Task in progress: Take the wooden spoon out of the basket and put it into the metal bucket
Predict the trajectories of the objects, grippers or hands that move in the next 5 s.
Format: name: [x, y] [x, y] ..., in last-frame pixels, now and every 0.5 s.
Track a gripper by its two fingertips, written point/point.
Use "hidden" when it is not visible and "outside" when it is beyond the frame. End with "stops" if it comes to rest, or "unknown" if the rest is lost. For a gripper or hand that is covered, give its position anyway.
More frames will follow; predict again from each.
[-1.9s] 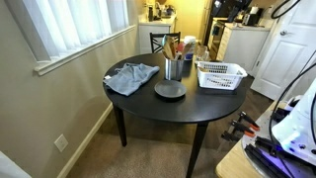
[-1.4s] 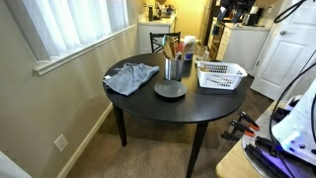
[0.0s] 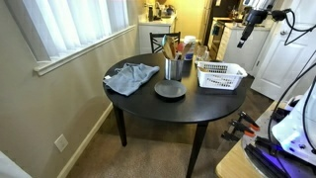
gripper: [241, 44]/[239, 48] [234, 47]/[232, 52] [232, 48]/[231, 52] [232, 47]/[231, 52] [228, 48]/[228, 52] [222, 55]/[226, 59] [216, 56]/[222, 61] [215, 57]/[221, 62] [213, 64]/[219, 69] [211, 72]/[216, 78] [206, 71]/[211, 78]

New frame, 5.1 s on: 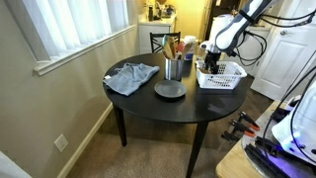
white plastic basket: [221, 75] [217, 76] [216, 76] stops
gripper: [206, 71]/[211, 78] [209, 70]/[213, 77] [208, 70]/[216, 78] [207, 72]/[216, 78] [206, 74]/[216, 80] [205, 76]/[214, 80] [207, 78]/[211, 80] [209, 77]/[210, 78] [209, 71]/[210, 72] stops

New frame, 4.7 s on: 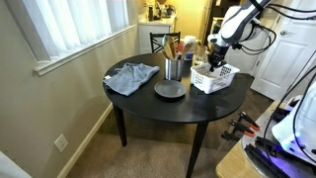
wooden spoon: [210, 77] [210, 77] [210, 77] [210, 77] [210, 77] [211, 77] [210, 74] [208, 66] [206, 58] [203, 49] [202, 44]
gripper: [211, 71]/[212, 72] [210, 71]/[214, 74] [209, 71]/[218, 77] [209, 73]/[219, 80] [208, 74]/[216, 80] [210, 77]/[213, 79] [210, 77]/[213, 78] [209, 73]/[211, 75] [207, 62]/[208, 64] [203, 51]/[203, 53] [201, 45]/[200, 47]

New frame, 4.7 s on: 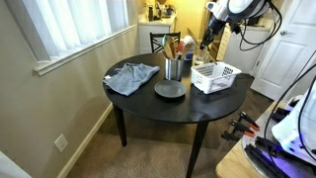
wooden spoon: [201, 45] [203, 42] [208, 38] [211, 32] [211, 32] [210, 34] [210, 35] [206, 27] [200, 19] [191, 24] [185, 28]
gripper: [201, 47]/[201, 49] [204, 44]/[202, 46] [209, 39]/[207, 40] [212, 32]/[209, 34] [212, 33]/[210, 35] [211, 36]/[209, 38] [211, 36]/[209, 38] [211, 30]/[208, 32] [201, 19]/[198, 20] [194, 25]/[191, 26] [189, 34]/[186, 35]

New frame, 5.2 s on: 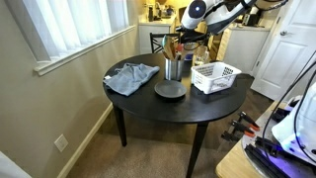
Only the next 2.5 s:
wooden spoon: [182, 30] [177, 23] [176, 22] [174, 24] [174, 27] [174, 42]
gripper: [185, 30]/[182, 31] [179, 23]/[176, 23] [179, 23]/[175, 23] [175, 25]/[172, 25] [175, 27]/[172, 27] [178, 29]/[171, 29]

